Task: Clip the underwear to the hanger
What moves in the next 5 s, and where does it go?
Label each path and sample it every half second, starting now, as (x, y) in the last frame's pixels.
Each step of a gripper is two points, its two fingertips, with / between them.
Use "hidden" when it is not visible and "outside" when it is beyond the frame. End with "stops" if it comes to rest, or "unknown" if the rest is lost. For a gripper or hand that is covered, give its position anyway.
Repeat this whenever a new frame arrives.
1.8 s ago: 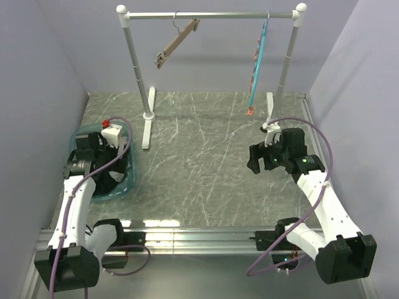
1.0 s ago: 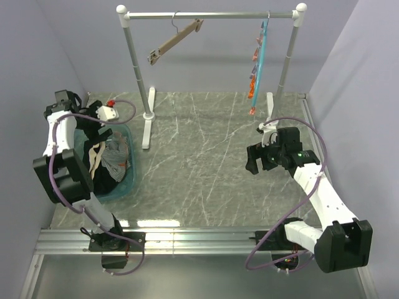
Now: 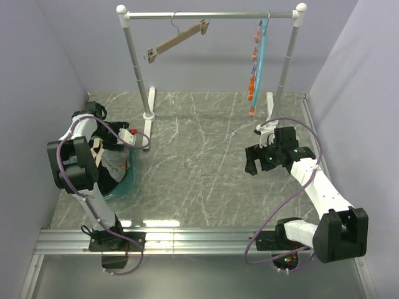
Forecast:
grey striped underwear: (116, 158) (116, 158) (116, 155) (126, 147) (177, 142) (193, 149) (199, 160) (196, 156) stops
robot's left gripper: (123, 134)/(120, 147) (122, 143)/(121, 145) (115, 133)/(115, 133) (114, 114)/(114, 114) (160, 108)/(160, 108) (194, 148)/(194, 148) (188, 141)/(188, 141) (183, 139)/(187, 139) (168, 141)/(178, 140) (163, 150)/(172, 148) (165, 154)/(173, 152)
robot's right gripper: (246, 170)/(263, 163) (246, 170)/(263, 163) (246, 168)/(262, 161) (241, 162)/(256, 154) (236, 155)/(249, 143) (240, 176)/(251, 165) (236, 171)/(246, 164) (218, 171)/(225, 172) (213, 170)/(218, 176) (210, 168)/(214, 174) (210, 164)/(212, 168)

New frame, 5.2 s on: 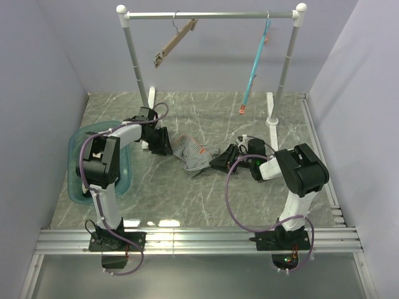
grey striped underwear: (196, 155) (195, 154) (206, 150) (209, 161) (209, 172) (208, 178) (209, 180) (213, 193) (208, 192) (208, 192) (203, 195)
robot's left gripper: (166, 154)/(172, 153) (170, 153)/(170, 153) (165, 140)/(165, 140) (167, 152)/(167, 152) (159, 169)/(159, 169) (158, 164)/(158, 164) (152, 168)/(152, 168) (165, 166)/(165, 166) (159, 159)/(168, 163) (175, 181)/(178, 186) (169, 190)/(172, 194)
robot's right gripper: (210, 162)/(211, 165) (212, 160)/(212, 160) (240, 146)/(240, 146) (251, 153)/(251, 153) (259, 173)/(259, 173) (257, 168)/(257, 168) (260, 175)/(260, 175) (256, 165)/(256, 165) (251, 166)/(258, 158) (241, 187)/(244, 181) (238, 202)/(239, 194)

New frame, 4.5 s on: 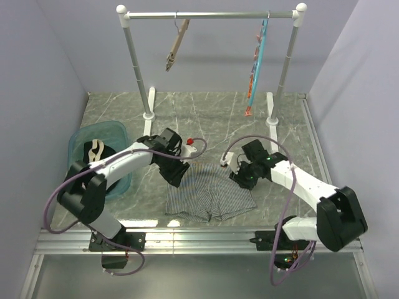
grey striped underwear: (208, 192) (203, 195) (199, 198) stops
wooden clip hanger: (178, 42) (177, 42) (177, 42) (177, 42) (178, 42) (178, 42) (179, 41) (179, 40) (178, 37) (178, 32) (177, 28)
robot's left gripper: (175, 181)/(178, 186) (168, 190)/(172, 194) (161, 189)/(165, 195) (163, 163)/(170, 169) (146, 107)/(165, 115) (155, 81)/(174, 84) (163, 67)/(176, 69) (167, 53)/(181, 55) (169, 51)/(182, 52) (172, 54)/(178, 54) (173, 48)/(174, 48)
robot's right gripper: (241, 187)/(244, 181) (238, 202)/(239, 194) (234, 203)/(235, 195) (219, 179)/(223, 174) (216, 173)/(225, 162) (215, 163)/(224, 151) (217, 161)/(227, 150) stops

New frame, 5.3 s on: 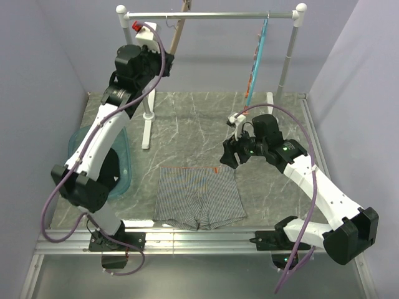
wooden clip hanger: (177, 34) (190, 78) (201, 127) (205, 144) (207, 147) (208, 148) (209, 150) (207, 152) (207, 153) (207, 149) (206, 140)
robot's left gripper: (171, 56)/(173, 56) (177, 97)/(178, 98) (178, 140)/(179, 142) (182, 149)/(182, 151) (184, 151)/(185, 152) (185, 149)/(185, 153) (170, 129)/(173, 150) (172, 146)/(173, 165) (175, 154)/(175, 158) (176, 154)/(176, 154) (180, 144)/(180, 144)
robot's right gripper: (221, 161)/(230, 150) (220, 144)/(229, 134) (221, 145)/(226, 128) (211, 150)/(213, 133) (210, 150)/(211, 139) (211, 153)/(211, 152) (212, 155)/(212, 153) (210, 157)/(210, 155) (210, 158)/(210, 156) (210, 164)/(210, 147) (223, 154)/(231, 134)

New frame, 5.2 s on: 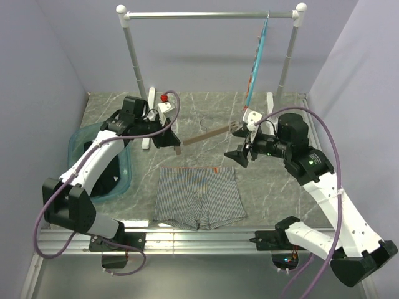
wooden clip hanger: (206, 135) (194, 128) (188, 123) (186, 122) (183, 125) (183, 138) (187, 148) (194, 153) (197, 156) (199, 159) (200, 158)
robot's left gripper: (179, 142)/(179, 142) (173, 135)/(173, 135) (166, 132)/(166, 132) (165, 132)/(165, 132) (162, 132)/(162, 132) (162, 146)/(162, 146) (164, 152)/(164, 152) (170, 159)/(171, 159) stops
robot's right gripper: (224, 153)/(232, 134) (195, 174)/(197, 164) (175, 172)/(179, 162) (177, 173)/(183, 162) (177, 174)/(181, 167) (181, 173)/(181, 173) (182, 177)/(182, 177) (181, 173)/(181, 173) stops

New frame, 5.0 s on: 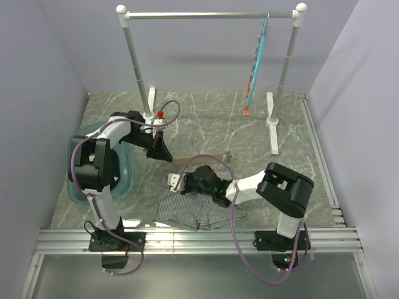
wooden clip hanger: (200, 158) (201, 161) (201, 163) (201, 164) (201, 162) (201, 163) (201, 167) (201, 166) (200, 166) stops

